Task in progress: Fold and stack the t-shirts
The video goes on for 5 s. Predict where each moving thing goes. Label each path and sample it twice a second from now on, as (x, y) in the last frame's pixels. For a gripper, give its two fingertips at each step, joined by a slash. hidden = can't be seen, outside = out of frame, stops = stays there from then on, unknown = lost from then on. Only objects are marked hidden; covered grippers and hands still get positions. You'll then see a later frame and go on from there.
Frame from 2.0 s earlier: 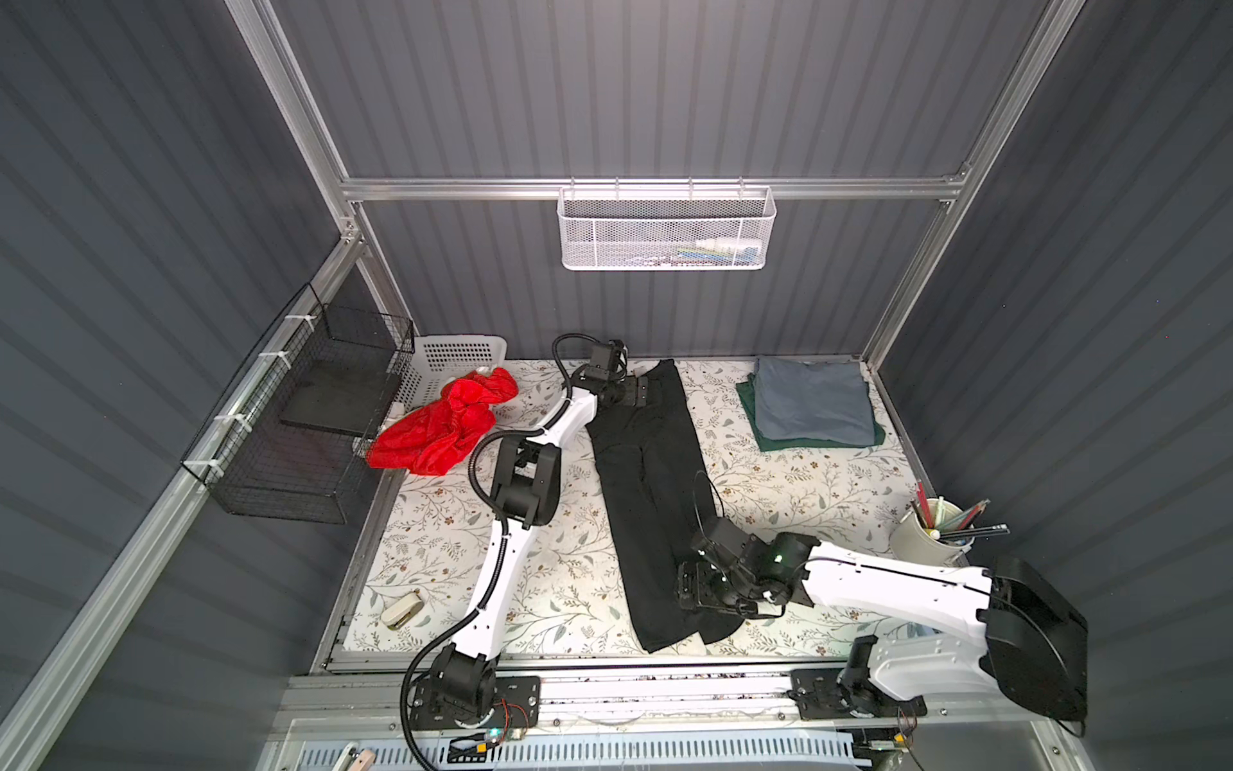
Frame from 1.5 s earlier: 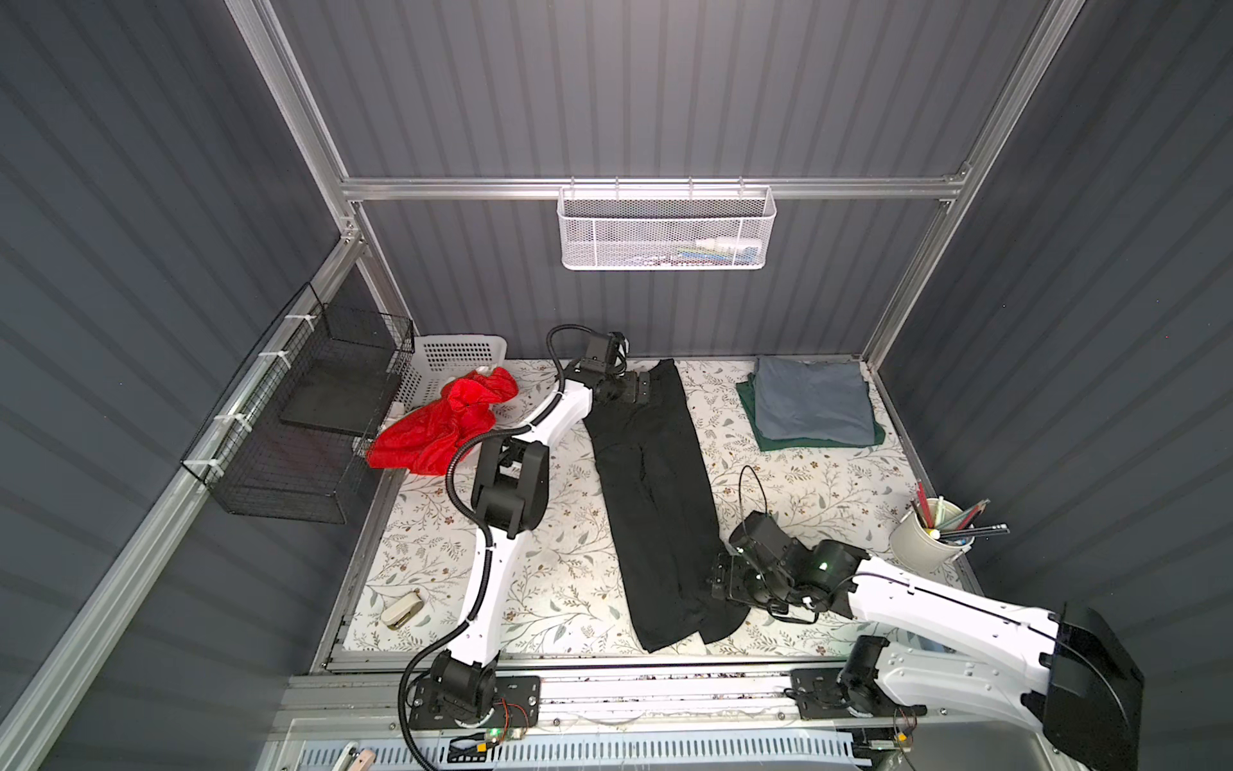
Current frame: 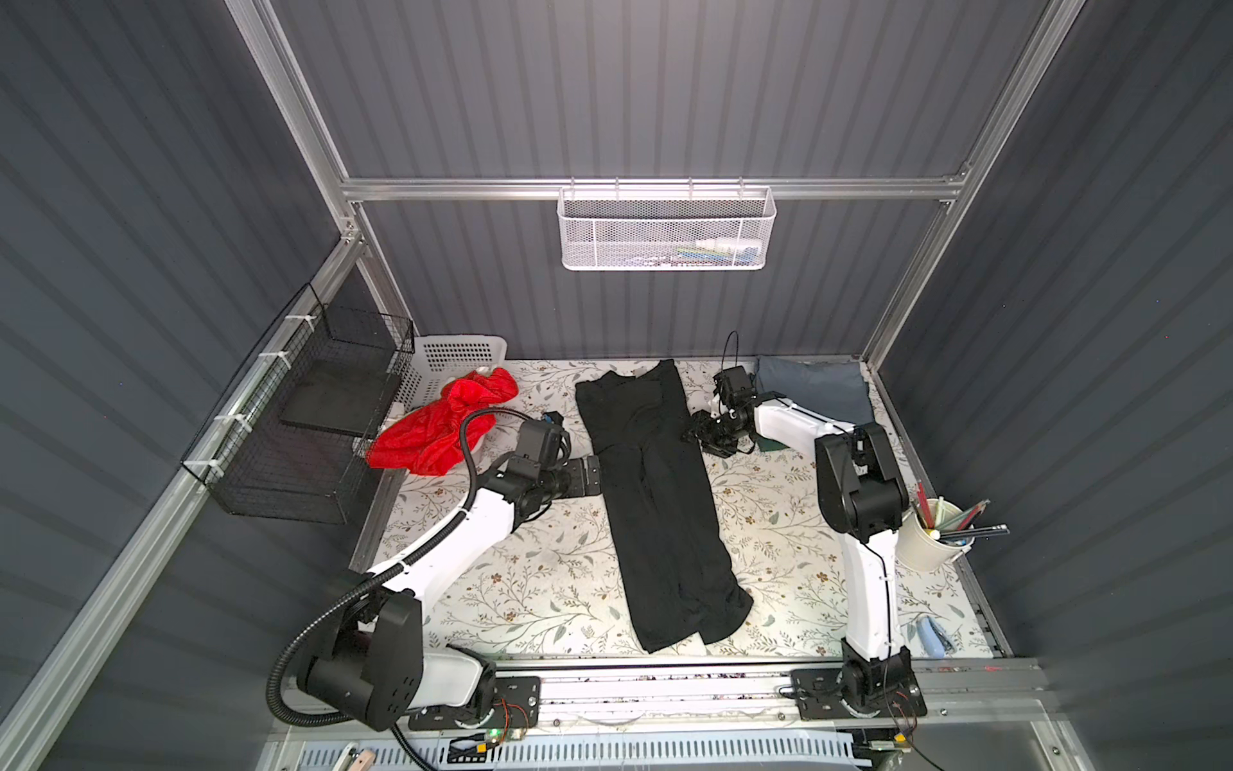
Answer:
robot's left gripper: (558, 476)/(602, 474) (562, 479)/(606, 478) (564, 484)/(608, 482) (566, 483)/(609, 481) (564, 499)/(606, 495) (579, 526)/(620, 524) (586, 584)/(622, 583) (595, 598)/(632, 599) stops
robot's right gripper: (681, 439)/(700, 448) (688, 441)/(692, 443) (716, 443)/(717, 443) (714, 423)/(743, 444) (736, 444)/(771, 466) (760, 518)/(794, 544) (759, 586)/(785, 601) (743, 606)/(766, 612) (735, 605)/(751, 607) (738, 613)/(738, 613) (749, 629)/(749, 629)

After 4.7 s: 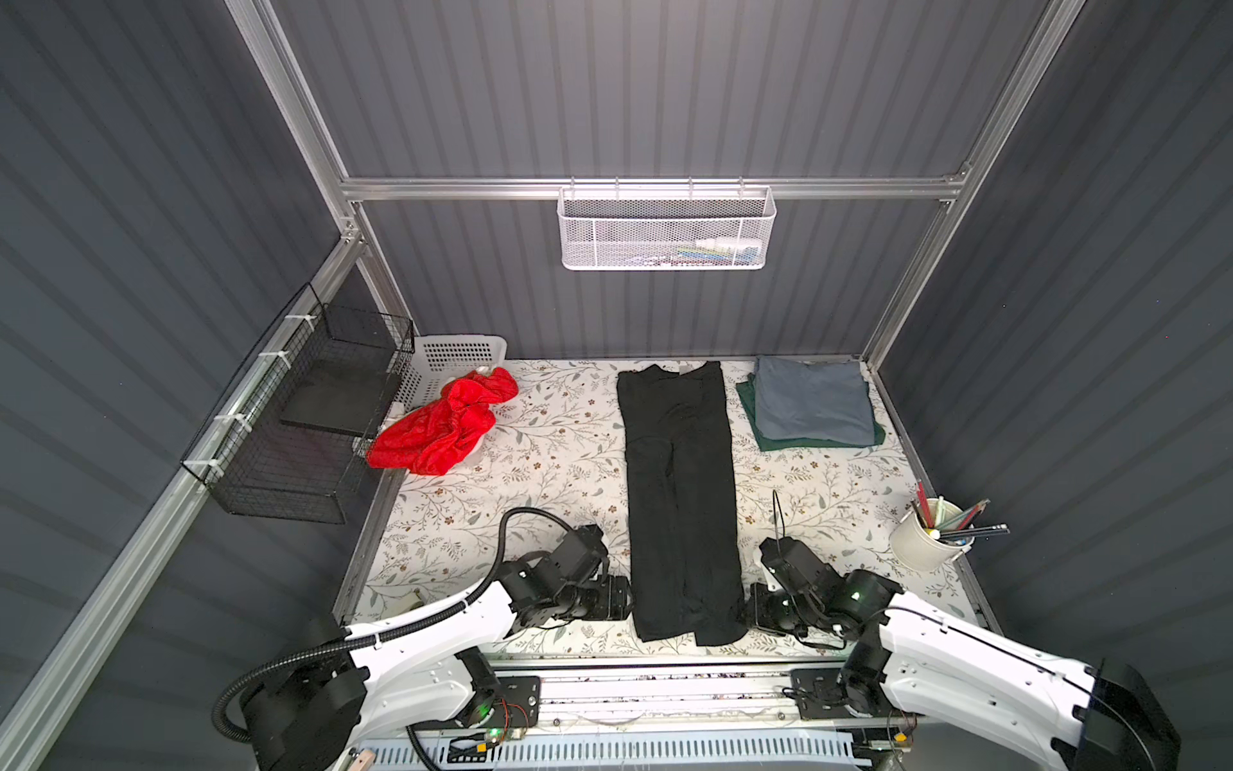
black t-shirt: (682, 503) (684, 509) (684, 511) (684, 511) (683, 505) (682, 496) (682, 484) (679, 469) (678, 458) stops
robot's left gripper: (598, 601)/(634, 603) (600, 604)/(635, 606) (622, 619)/(649, 624) (644, 624)/(644, 624) (648, 608)/(648, 608) (646, 590)/(646, 590) (636, 558)/(636, 558) (635, 528)/(635, 528) (631, 492)/(631, 492) (625, 479)/(625, 479) (628, 460)/(628, 460)
robot's right gripper: (741, 617)/(741, 617) (751, 627)/(751, 627) (748, 627)/(748, 627) (749, 626)/(749, 626) (755, 618)/(755, 618) (751, 604)/(751, 604) (746, 573)/(746, 573) (736, 539)/(736, 539) (733, 510)/(733, 510) (724, 483)/(724, 483) (724, 467)/(724, 467)

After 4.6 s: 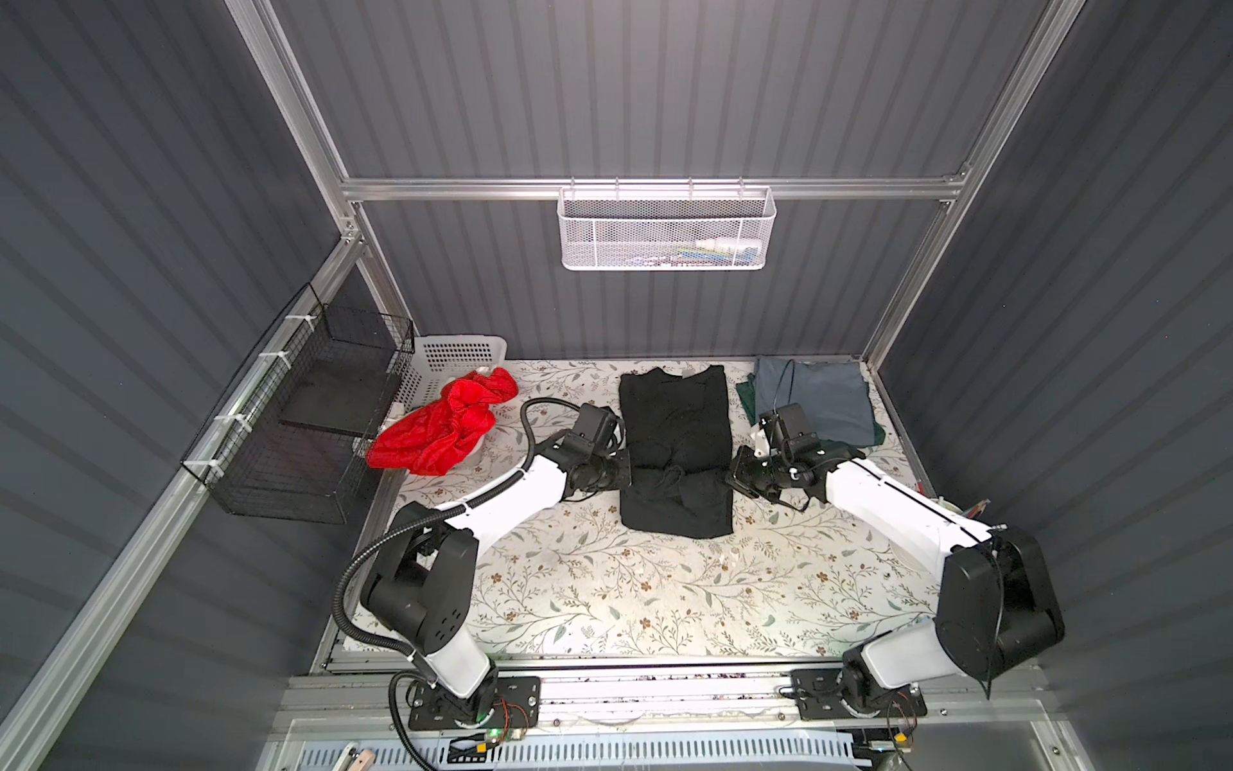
robot's left gripper: (626, 473)/(626, 473) (629, 460)/(629, 460) (632, 450)/(632, 450) (602, 429)/(636, 425) (629, 459)/(652, 459) (682, 470)/(702, 473) (693, 452)/(713, 456) (694, 440)/(714, 445) (698, 436)/(698, 436) stops
robot's right gripper: (724, 480)/(724, 480) (724, 469)/(724, 469) (725, 461)/(725, 461) (720, 437)/(742, 454) (721, 474)/(743, 489) (725, 498)/(739, 506) (717, 509)/(727, 513) (720, 515)/(720, 515) stops

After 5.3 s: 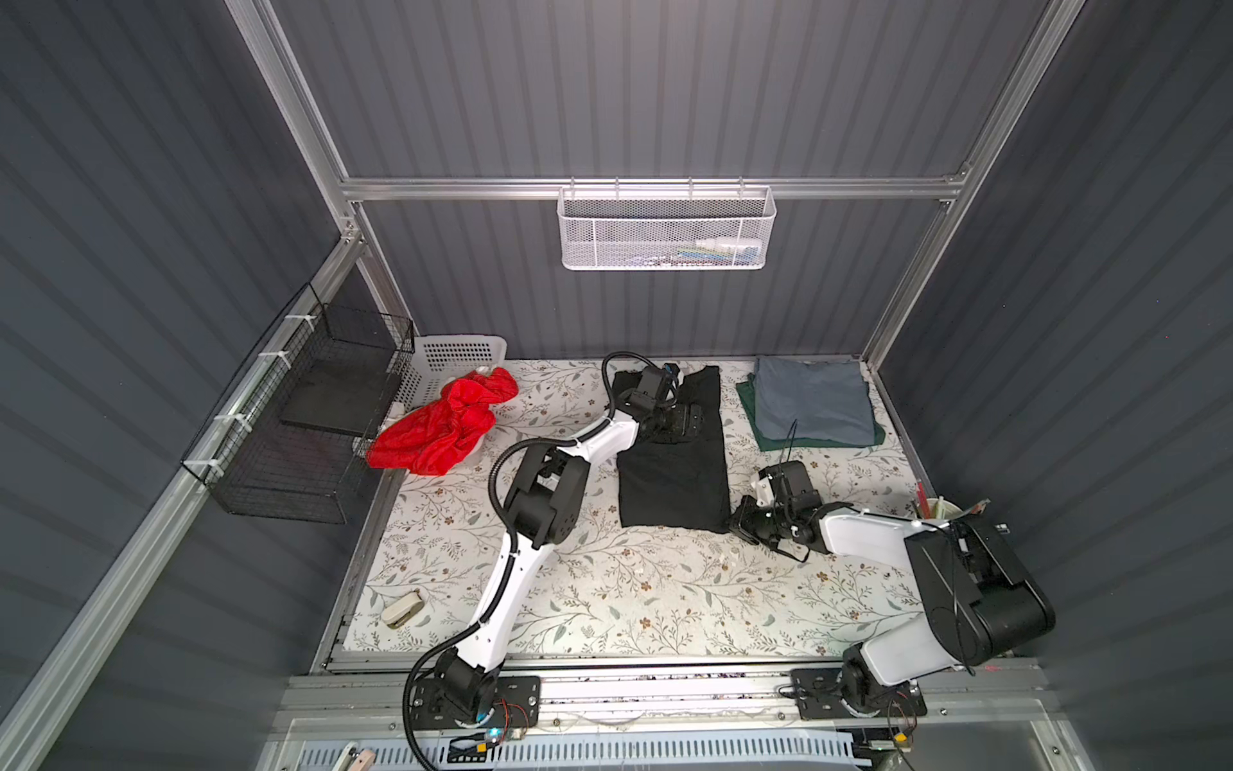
black t-shirt: (672, 449) (672, 453) (672, 453) (672, 453) (671, 453) (671, 453) (671, 454) (674, 456) (674, 457) (672, 468) (668, 480)
robot's left gripper: (663, 412)/(699, 418) (604, 396)/(647, 402) (559, 455)/(607, 456) (580, 514)/(622, 509) (598, 525)/(631, 517) (615, 522)/(634, 516) (627, 522)/(628, 521) (626, 513)/(626, 513) (625, 505)/(625, 505) (623, 496)/(623, 496) (615, 502)/(615, 502)
robot's right gripper: (724, 526)/(724, 526) (721, 523)/(736, 533) (721, 507)/(752, 528) (712, 509)/(740, 533) (707, 512)/(722, 530) (713, 523)/(723, 535) (719, 534)/(719, 535) (728, 532)/(728, 532) (735, 516)/(735, 517) (740, 518)/(740, 518) (745, 518)/(745, 518)

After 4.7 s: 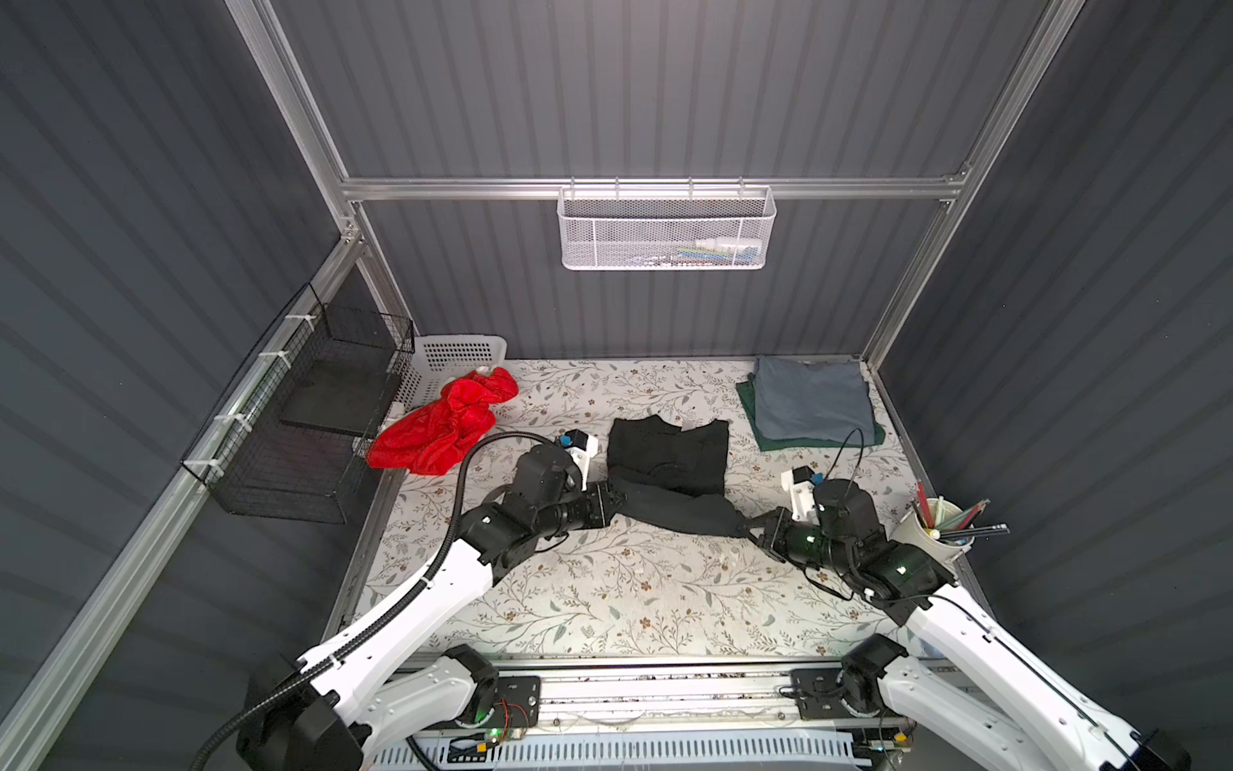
robot's left gripper: (621, 497)/(622, 497) (614, 504)/(615, 504) (613, 492)/(614, 492) (607, 484)/(607, 484) (606, 478)/(606, 478) (605, 465)/(605, 465) (609, 444)/(610, 444) (573, 420)/(618, 418) (575, 440)/(619, 439) (602, 449)/(642, 450) (604, 439)/(644, 441)
robot's right gripper: (741, 526)/(741, 526) (741, 515)/(741, 515) (734, 490)/(734, 490) (720, 472)/(720, 472) (713, 463)/(713, 463) (707, 457)/(707, 457) (710, 444)/(710, 444) (718, 441)/(718, 441) (725, 433)/(747, 453) (719, 459)/(743, 476) (718, 451)/(738, 463)

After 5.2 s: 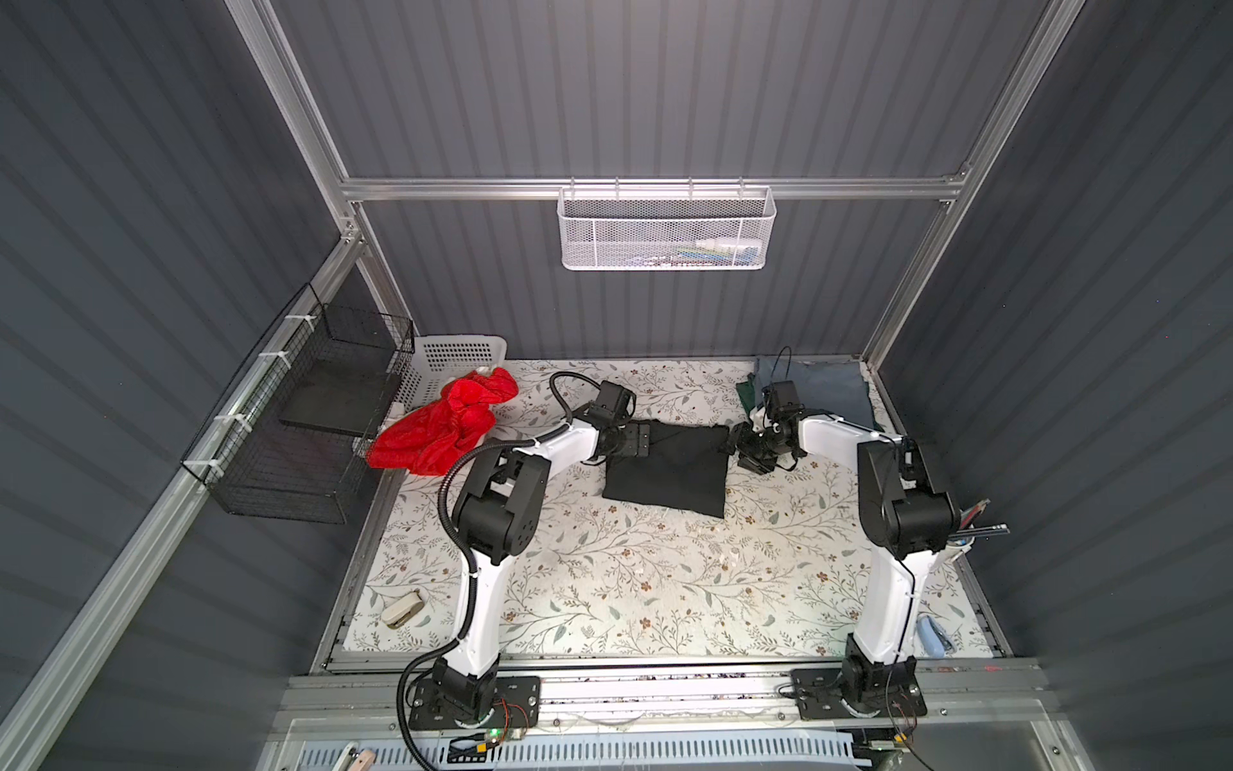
black t-shirt: (667, 466) (667, 463) (667, 459) (674, 451) (703, 432) (742, 405) (768, 396) (794, 387) (815, 383) (816, 391) (815, 397)
robot's left gripper: (603, 442)/(643, 443) (603, 438)/(642, 439) (596, 439)/(635, 438) (569, 409)/(613, 406) (558, 436)/(603, 433) (562, 445)/(606, 440) stops
robot's right gripper: (718, 451)/(736, 462) (714, 446)/(727, 456) (716, 443)/(716, 443) (721, 426)/(721, 426) (742, 396)/(742, 396) (770, 362)/(770, 362) (797, 352)/(797, 352) (826, 339)/(826, 339) (856, 338)/(856, 338) (861, 353)/(861, 353) (851, 343)/(878, 370)

